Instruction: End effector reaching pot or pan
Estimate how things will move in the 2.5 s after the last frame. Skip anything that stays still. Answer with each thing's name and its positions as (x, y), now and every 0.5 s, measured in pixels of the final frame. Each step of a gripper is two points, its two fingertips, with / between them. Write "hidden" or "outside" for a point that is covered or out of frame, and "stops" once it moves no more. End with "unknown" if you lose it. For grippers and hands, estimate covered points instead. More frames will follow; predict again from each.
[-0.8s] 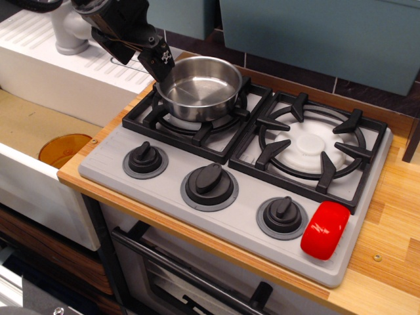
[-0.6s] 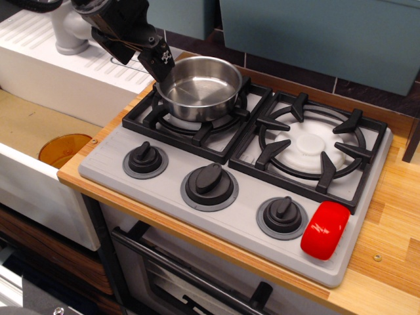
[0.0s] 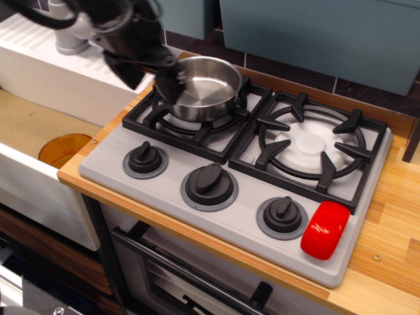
black robot gripper: (133, 89)/(171, 103) (181, 71)/(228, 83) (220, 73)/(266, 86) (213, 80)/(256, 91) (212, 99)/(257, 112) (216, 110)/(263, 124)

